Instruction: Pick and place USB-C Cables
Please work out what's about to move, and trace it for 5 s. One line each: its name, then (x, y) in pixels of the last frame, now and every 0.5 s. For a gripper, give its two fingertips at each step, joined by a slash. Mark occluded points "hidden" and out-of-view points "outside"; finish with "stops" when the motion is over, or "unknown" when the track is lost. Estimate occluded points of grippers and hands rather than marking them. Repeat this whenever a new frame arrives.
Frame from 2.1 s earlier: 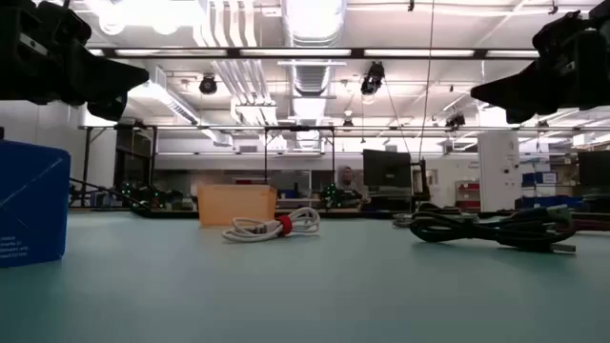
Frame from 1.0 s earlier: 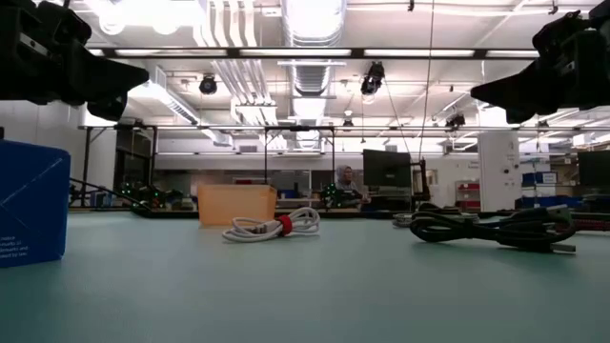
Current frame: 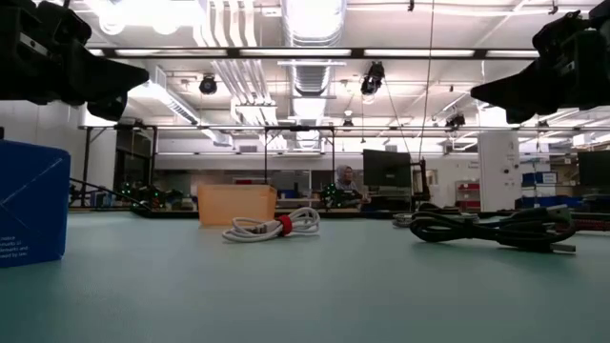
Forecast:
robot's left gripper: (146, 86)/(146, 86) (146, 86)/(146, 86) (146, 85)/(146, 84) (140, 7)/(140, 6) outside outside outside outside (380, 36)/(380, 35) (422, 63)/(423, 62) (437, 109)/(438, 109)
robot's right gripper: (475, 101)/(475, 101) (475, 101)/(475, 101) (475, 101)/(475, 101) (475, 101)/(475, 101) (476, 68)/(476, 68) (485, 34)/(485, 34) (487, 30)/(487, 30) (487, 26)/(487, 26) (487, 26)/(487, 26) (486, 30)/(486, 30) (484, 33)/(484, 33)

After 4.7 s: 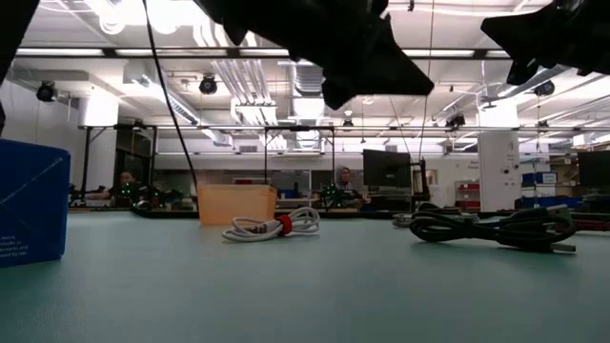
robot's left gripper: (427, 89)/(427, 89) (439, 117)/(439, 117) (438, 122)/(438, 122) (466, 146)/(466, 146) (469, 139)/(469, 139) (462, 145)/(468, 143) (466, 184)/(475, 186) (465, 189)/(474, 192) (463, 219)/(472, 227) (450, 229)/(459, 239) (450, 232)/(457, 240)
robot's right gripper: (485, 31)/(485, 31) (484, 35)/(484, 35) (482, 41)/(482, 41) (481, 44)/(481, 44) (481, 45)/(481, 45) (481, 47)/(481, 47) stops

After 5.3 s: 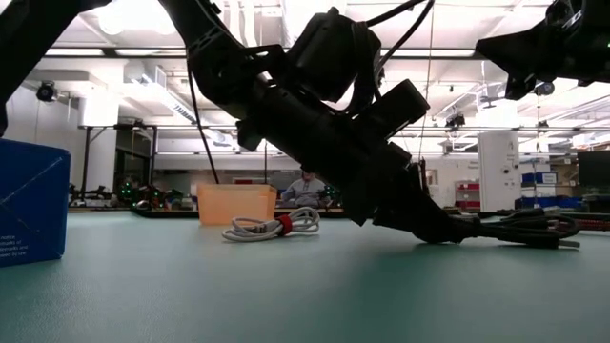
black coiled cable: (497, 230) (495, 212) (466, 128) (374, 90) (310, 119) (256, 146) (244, 162) (239, 172) (247, 173) (252, 176) (245, 183)
robot's left gripper: (453, 233)/(456, 235) (457, 228)/(457, 229) (438, 122)/(439, 121) (346, 82)/(347, 82) (286, 117)/(287, 117) (238, 140)/(238, 140) (223, 158)/(224, 158) (225, 160)/(225, 161) (244, 161)/(247, 161) (241, 163)/(244, 163) (237, 172)/(240, 172)

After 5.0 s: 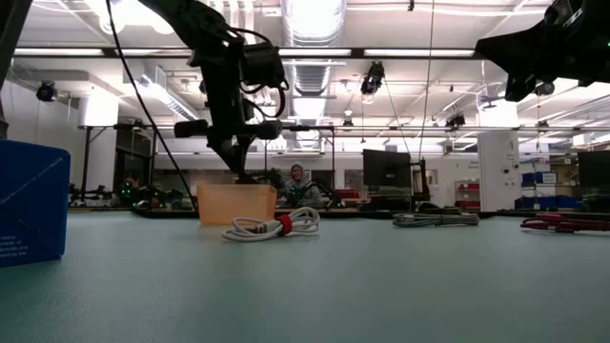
black coiled cable: (245, 183) (244, 186) (240, 193) (240, 197) (240, 198) (238, 200) (236, 203) (232, 206) stops
robot's left gripper: (237, 172)/(240, 172) (237, 175)/(240, 175) (238, 182)/(241, 182) (240, 187)/(243, 187) (240, 189)/(243, 189) (238, 190)/(241, 190) (238, 191)/(240, 191) (233, 196)/(237, 197) stops

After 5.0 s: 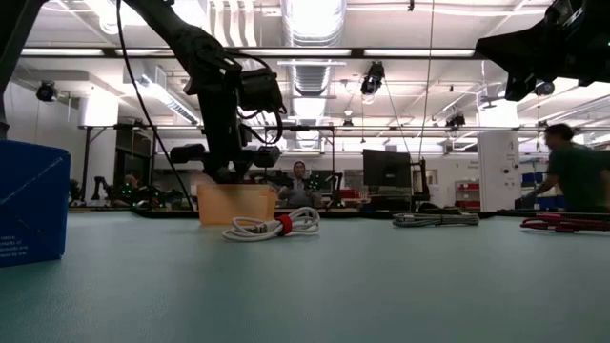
robot's left gripper: (233, 196)/(237, 196) (229, 196)/(241, 197) (234, 181)/(250, 181) (252, 119)/(268, 112) (280, 87)/(296, 72) (313, 73)/(331, 45) (321, 137)/(335, 126) (299, 156)/(312, 154) (289, 171)/(302, 171) (278, 188)/(297, 191) (269, 207)/(288, 212)
robot's right gripper: (480, 51)/(480, 51) (480, 51)/(480, 51) (480, 51)/(480, 51) (484, 35)/(484, 35) outside outside outside outside stops

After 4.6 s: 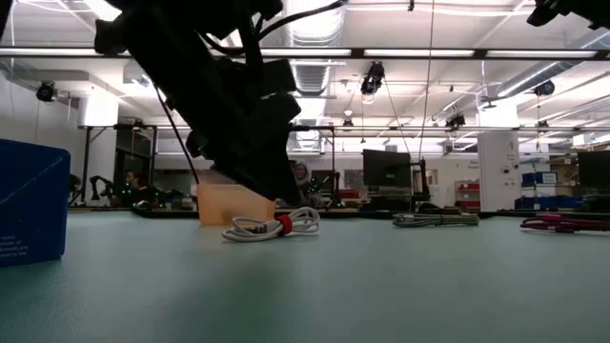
white coiled cable with red strap: (273, 225) (273, 225) (273, 225) (273, 225) (271, 224) (270, 224) (276, 210) (294, 145) (295, 90) (276, 122) (257, 142)
robot's left gripper: (275, 195)/(294, 199) (272, 208)/(291, 212) (276, 207)/(293, 209) (283, 221)/(301, 227) (280, 226)/(294, 229) (286, 226)/(289, 227) (292, 217)/(295, 217) (312, 143)/(315, 141) (307, 91)/(310, 89) (283, 122)/(286, 121) (257, 148)/(260, 147)

